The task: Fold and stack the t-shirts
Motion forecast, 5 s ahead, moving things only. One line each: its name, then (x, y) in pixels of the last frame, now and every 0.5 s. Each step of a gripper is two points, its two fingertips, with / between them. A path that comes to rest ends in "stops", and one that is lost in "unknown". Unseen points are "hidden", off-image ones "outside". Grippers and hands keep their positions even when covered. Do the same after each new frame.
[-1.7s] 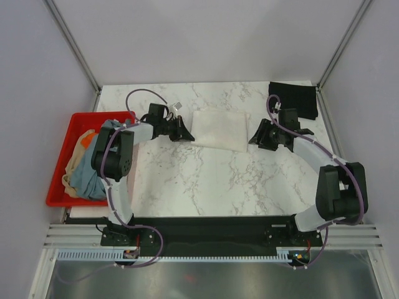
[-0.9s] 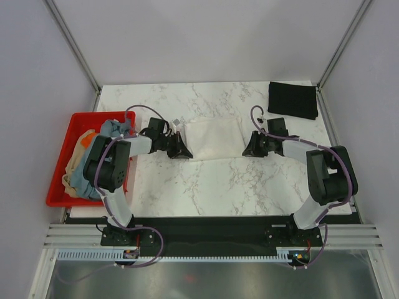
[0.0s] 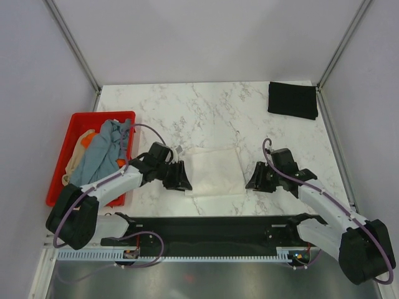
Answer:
folded white t-shirt: (214, 171) (214, 171) (214, 171) (214, 171) (214, 171) (214, 171) (214, 171) (214, 169) (215, 164) (216, 159) (216, 158)
robot's left gripper: (186, 189)/(191, 188) (174, 165)/(184, 162) (176, 154)/(184, 154) (181, 154)/(186, 155) (182, 154)/(185, 155) (184, 154)/(184, 154) (185, 154)/(185, 154) (189, 145)/(189, 145) (194, 135)/(194, 135) (200, 128)/(203, 128) (193, 123)/(201, 124)
robot's right gripper: (246, 187)/(252, 188) (233, 151)/(240, 150) (233, 149)/(239, 145) (235, 151)/(238, 147) (233, 149)/(236, 146) (231, 151)/(235, 147) (233, 148)/(233, 148) (235, 143)/(235, 143) (242, 142)/(242, 142) (248, 145)/(249, 145) (244, 141)/(256, 143)

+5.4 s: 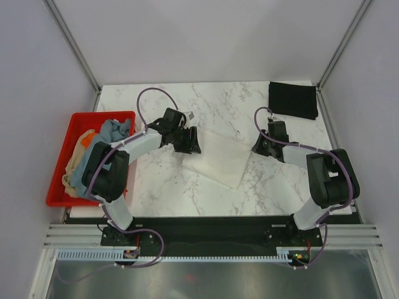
folded white t-shirt: (217, 158) (218, 158) (217, 158) (216, 158) (216, 158) (216, 158) (216, 158) (216, 158) (216, 158) (216, 158) (223, 151)
robot's left gripper: (192, 152)/(200, 151) (190, 146)/(200, 145) (196, 157)/(202, 157) (195, 161)/(201, 160) (194, 156)/(201, 154) (186, 160)/(194, 158) (183, 144)/(191, 141) (180, 151)/(187, 148) (184, 159)/(190, 156) (183, 164)/(189, 161) (181, 155)/(188, 152)
robot's right gripper: (253, 149)/(255, 150) (253, 143)/(256, 144) (227, 145)/(227, 145) (236, 152)/(236, 152) (226, 161)/(226, 161) (236, 174)/(238, 175) (246, 157)/(257, 161) (244, 148)/(251, 150) (246, 150)/(249, 150) (244, 149)/(249, 150) (243, 149)/(249, 149)

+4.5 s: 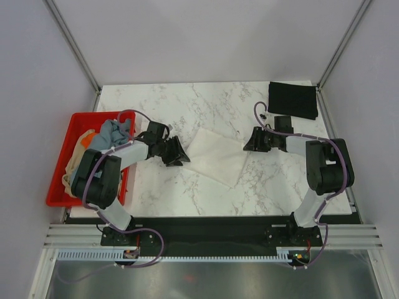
folded white t-shirt: (216, 158) (224, 150) (231, 143) (239, 136) (256, 124) (268, 113) (281, 101) (285, 100) (285, 101) (294, 92) (298, 93)
robot's left gripper: (182, 164)/(189, 160) (181, 154)/(188, 151) (181, 147)/(188, 145) (182, 151)/(189, 150) (182, 151)/(189, 150) (182, 152)/(189, 151) (182, 152)/(189, 151) (183, 154)/(190, 153) stops
robot's right gripper: (244, 149)/(249, 150) (244, 149)/(248, 149) (251, 141)/(251, 141) (263, 117)/(263, 117) (278, 104)/(278, 104) (293, 87)/(293, 87) (304, 80)/(304, 80) (311, 83)/(311, 83) (309, 88)/(309, 88) (321, 66)/(321, 66) (321, 86)/(331, 86)

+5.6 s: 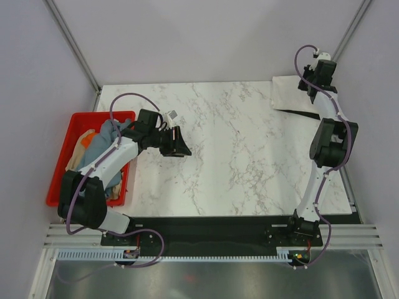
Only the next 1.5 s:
robot's left gripper: (184, 155)/(191, 154) (184, 155)/(191, 154) (185, 137)/(192, 137) (165, 129)/(178, 138)
robot's right gripper: (301, 82)/(301, 82) (274, 101)/(274, 101) (271, 95)/(275, 96) (267, 127)/(285, 128)

